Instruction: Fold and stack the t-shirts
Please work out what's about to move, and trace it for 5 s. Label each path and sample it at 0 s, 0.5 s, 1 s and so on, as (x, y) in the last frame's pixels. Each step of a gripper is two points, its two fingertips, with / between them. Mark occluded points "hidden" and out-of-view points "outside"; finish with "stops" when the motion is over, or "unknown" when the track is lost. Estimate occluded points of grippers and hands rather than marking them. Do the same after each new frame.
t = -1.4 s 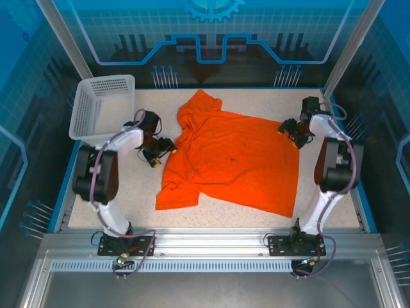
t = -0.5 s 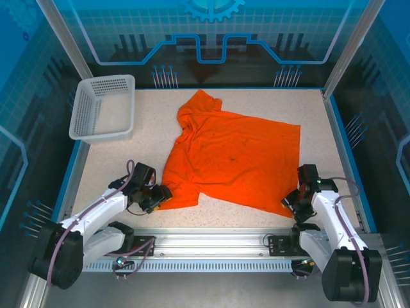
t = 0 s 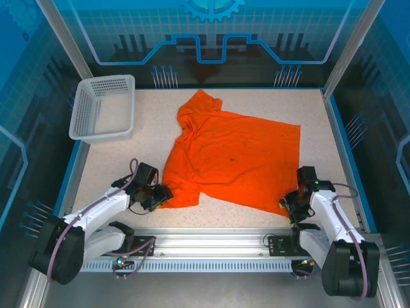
orange t-shirt: (228, 155) (229, 155) (229, 155) (231, 151) (233, 144) (231, 143) (232, 117) (227, 147) (223, 185) (223, 183) (223, 169)
robot's left gripper: (161, 204)/(170, 198) (164, 202)/(169, 199) (165, 200)/(168, 199) (168, 192)/(168, 192) (172, 163)/(172, 163) (181, 124)/(181, 124) (167, 73)/(167, 73) (161, 189)/(165, 187) (155, 166)/(168, 159) (175, 151)/(186, 146) (182, 130)/(192, 126)
robot's right gripper: (282, 208)/(287, 217) (280, 210)/(285, 220) (283, 214)/(285, 220) (287, 211)/(287, 211) (289, 176)/(289, 176) (279, 136)/(279, 136) (306, 87)/(306, 87) (286, 185)/(286, 185) (284, 178)/(295, 191) (260, 147)/(270, 152) (253, 137)/(262, 142)

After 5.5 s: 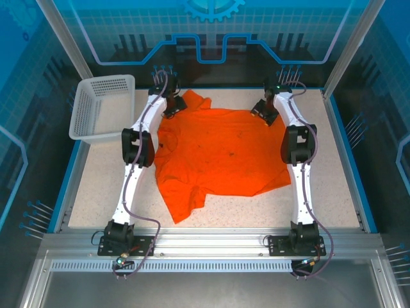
robot's left gripper: (173, 114)/(182, 109) (172, 100)/(187, 92) (174, 178)/(186, 174) (167, 207)/(177, 203) (170, 214)/(179, 211) (173, 220)/(182, 217) (174, 220)/(180, 218) (175, 217)/(175, 217) (173, 213)/(173, 213) (174, 217)/(180, 215) (172, 222)/(180, 221)
robot's right gripper: (254, 116)/(264, 123) (260, 108)/(275, 119) (287, 178)/(297, 189) (290, 173)/(299, 183) (286, 164)/(293, 170) (286, 166)/(294, 172) (284, 168)/(290, 173) (286, 169)/(290, 173) (288, 171)/(288, 171) stops

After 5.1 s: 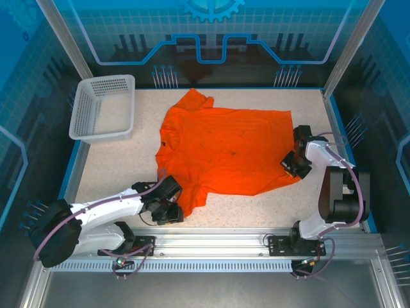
orange t-shirt: (224, 153) (224, 153) (224, 153) (224, 153) (224, 153) (224, 153) (224, 153) (224, 153) (224, 152) (225, 148) (227, 143)
robot's left gripper: (172, 222)/(180, 221) (175, 220)/(181, 219) (177, 219)/(178, 219) (176, 214)/(176, 214) (173, 217)/(180, 217) (171, 221)/(181, 222) (173, 220)/(181, 221) (174, 220)/(176, 220) (175, 215)/(175, 215) (174, 194)/(174, 194) (180, 153)/(180, 153)
robot's right gripper: (290, 173)/(290, 173) (290, 173)/(290, 173) (290, 173)/(290, 173) (290, 170)/(290, 170) (289, 172)/(289, 172) (289, 172)/(289, 172) (289, 172)/(289, 172) (289, 172)/(289, 172) (287, 185)/(287, 185) (294, 177)/(294, 177) (304, 167)/(304, 167)

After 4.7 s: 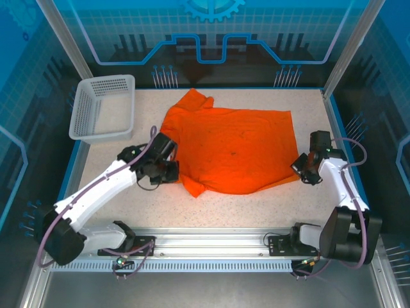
orange t-shirt: (226, 146) (227, 140) (227, 136) (227, 135) (227, 135) (227, 135) (227, 135) (227, 135) (225, 136) (223, 136) (219, 138)
robot's left gripper: (175, 178)/(175, 178) (183, 138)/(183, 138) (178, 133)/(179, 133) (172, 127)/(185, 123) (156, 159)/(168, 147) (164, 168)/(173, 156) (161, 170)/(172, 158) (163, 172)/(171, 165) (162, 162)/(162, 162) (154, 168)/(155, 167) (154, 169)/(155, 169)
robot's right gripper: (299, 173)/(299, 173) (304, 164)/(304, 164) (301, 159)/(301, 159) (296, 148)/(297, 149) (294, 149)/(307, 163) (284, 167)/(294, 178) (284, 169)/(294, 179) (285, 169)/(295, 180) (290, 175)/(295, 180) (291, 175)/(296, 181) (283, 171)/(289, 177)

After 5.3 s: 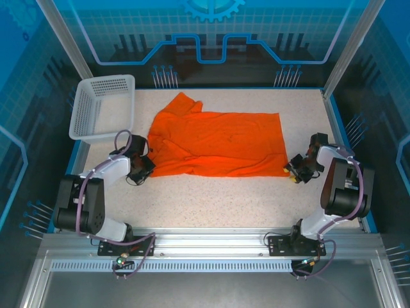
orange t-shirt: (215, 139) (214, 141) (213, 143) (213, 145) (215, 146) (217, 148) (216, 154) (213, 168) (212, 171) stops
robot's left gripper: (148, 174)/(148, 174) (148, 176)/(148, 176) (145, 175)/(145, 175) (139, 183)/(142, 180) (145, 160)/(153, 155) (174, 173)/(177, 171) (168, 182)/(172, 180) (158, 198)/(163, 195) (153, 192)/(156, 190) (150, 198)/(151, 196) (150, 198)/(151, 197)
robot's right gripper: (286, 172)/(291, 178) (282, 167)/(282, 167) (279, 173)/(279, 173) (283, 177)/(283, 177) (282, 166)/(291, 175) (233, 173)/(236, 174) (231, 185)/(234, 186) (222, 203)/(227, 204) (198, 195)/(210, 191) (170, 190)/(175, 185) (170, 196)/(174, 192)

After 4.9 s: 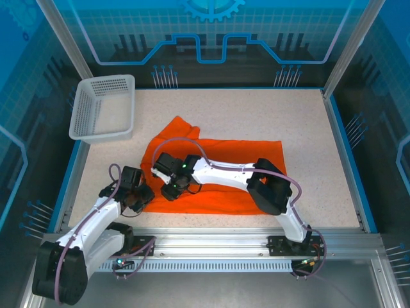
robot's left gripper: (150, 198)/(151, 197) (150, 198)/(151, 197) (150, 198)/(151, 197) (150, 198)/(151, 197) (149, 198)/(150, 197) (149, 198)/(150, 197) (148, 187)/(152, 184) (163, 136)/(175, 127) (174, 109)/(186, 105) (174, 116)/(183, 114) (174, 117)/(181, 116)
robot's right gripper: (168, 196)/(173, 191) (173, 197)/(177, 192) (176, 196)/(178, 194) (180, 193)/(180, 193) (185, 183)/(185, 183) (191, 180)/(195, 179) (210, 157)/(222, 160) (267, 141)/(280, 151) (271, 131)/(282, 139) (274, 131)/(285, 139) (277, 133)/(288, 142)

